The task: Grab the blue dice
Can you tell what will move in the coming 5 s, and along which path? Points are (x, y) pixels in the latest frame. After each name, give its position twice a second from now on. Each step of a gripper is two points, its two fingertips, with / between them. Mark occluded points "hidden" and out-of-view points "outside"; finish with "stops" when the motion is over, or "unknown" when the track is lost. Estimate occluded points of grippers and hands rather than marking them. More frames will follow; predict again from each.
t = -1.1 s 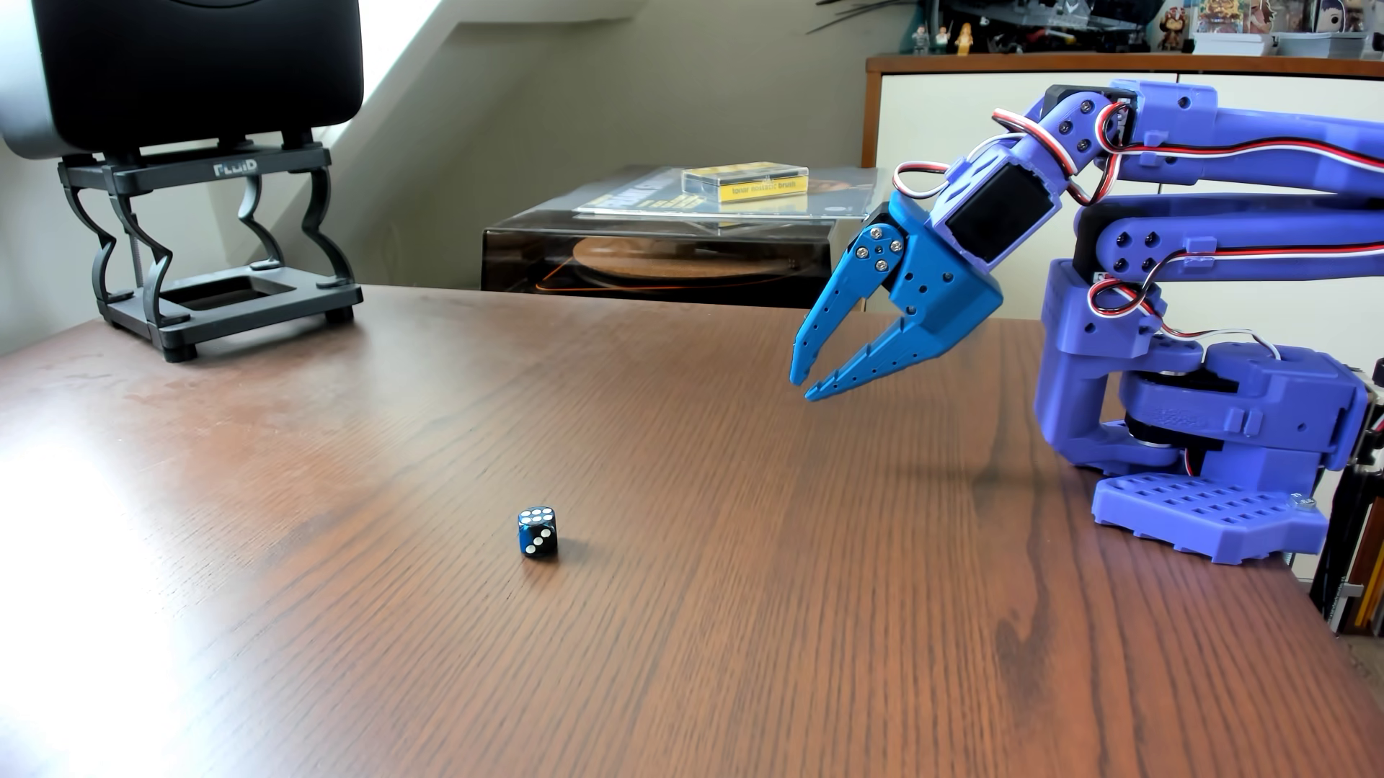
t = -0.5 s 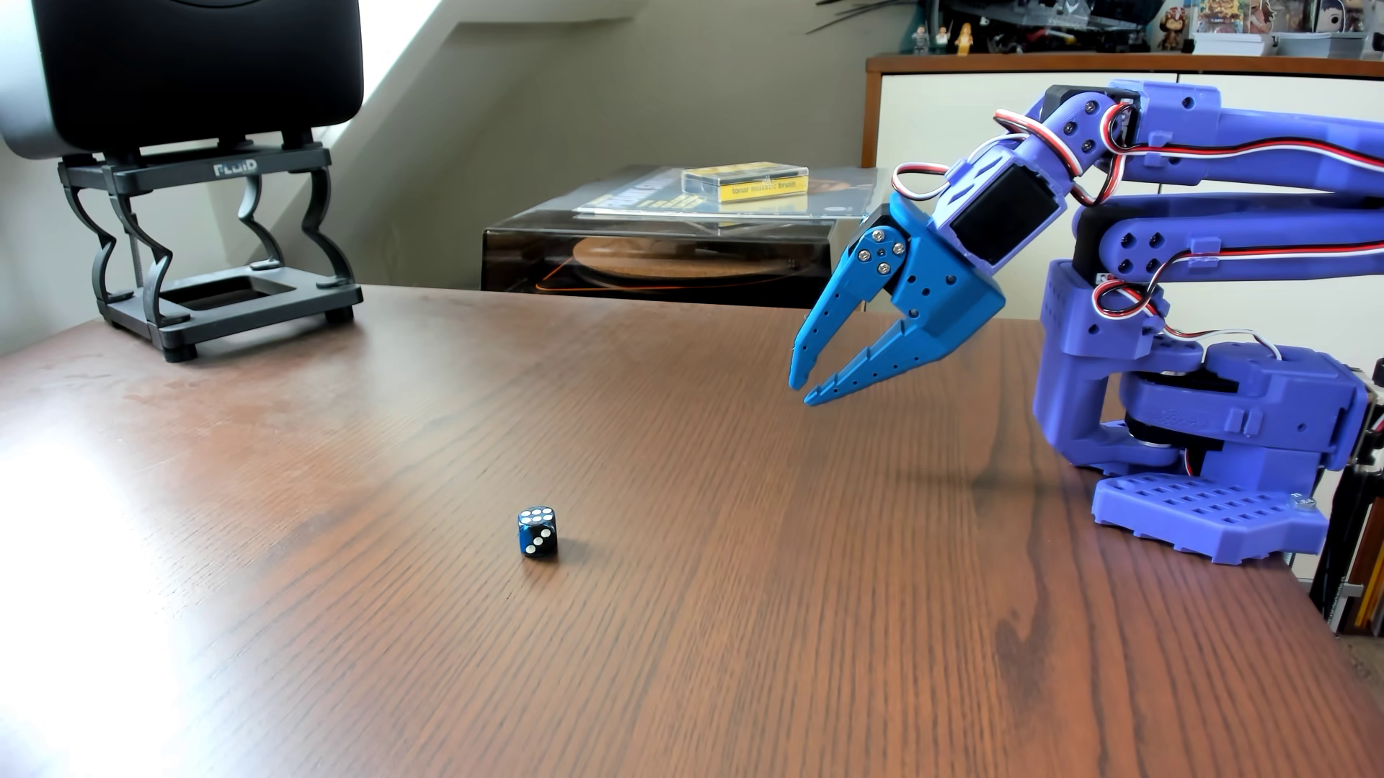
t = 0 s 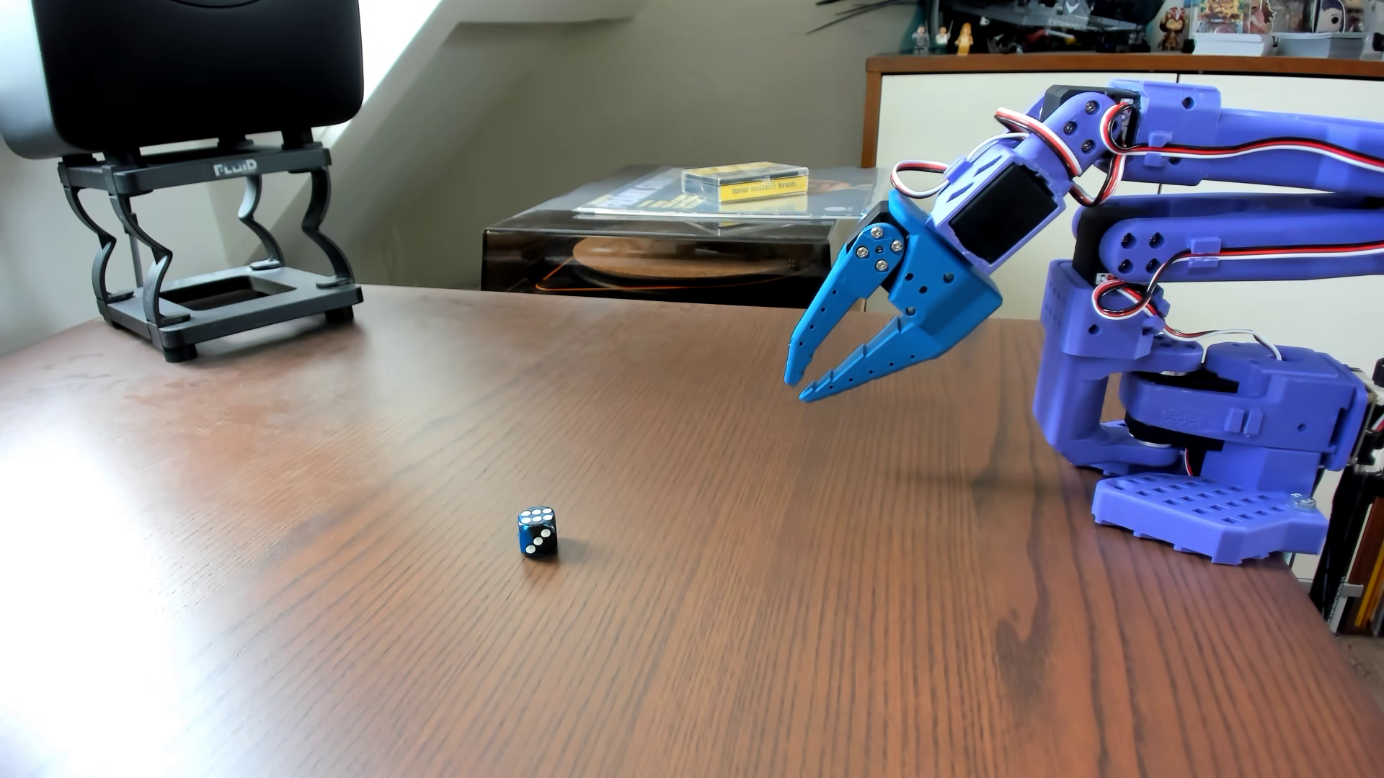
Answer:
blue dice: (536, 532) (536, 532) (536, 532) (536, 532) (536, 532) (536, 532) (548, 519) (567, 497) (456, 151) hidden hidden
blue robot gripper: (789, 383)/(802, 398) (755, 277)/(777, 287) (643, 365)/(709, 351) (500, 481)/(605, 454) (475, 513)/(605, 478) (483, 559)/(611, 514) (510, 546)/(601, 512) (551, 517)/(592, 501) (430, 166)/(478, 179) outside outside

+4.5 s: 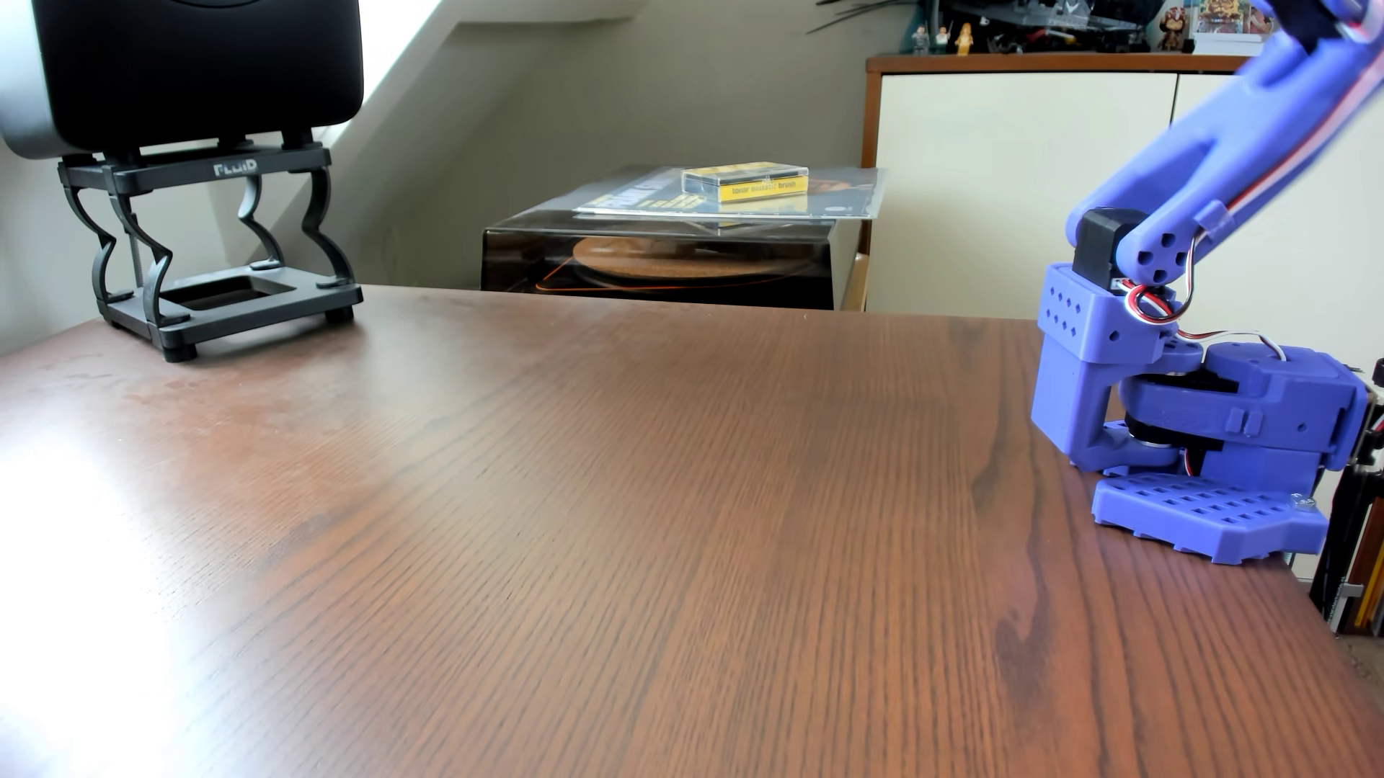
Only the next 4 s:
blue dice: hidden hidden (808, 10) (785, 184) (649, 449) (450, 512) (252, 575) (212, 588) (212, 588)
blue robot gripper: outside outside (805, 5)/(818, 30) (816, 8)/(832, 58) (814, 25)/(827, 78) (807, 88)/(819, 127) (800, 152)/(810, 176) (802, 275)/(812, 293) (824, 381)/(836, 393)

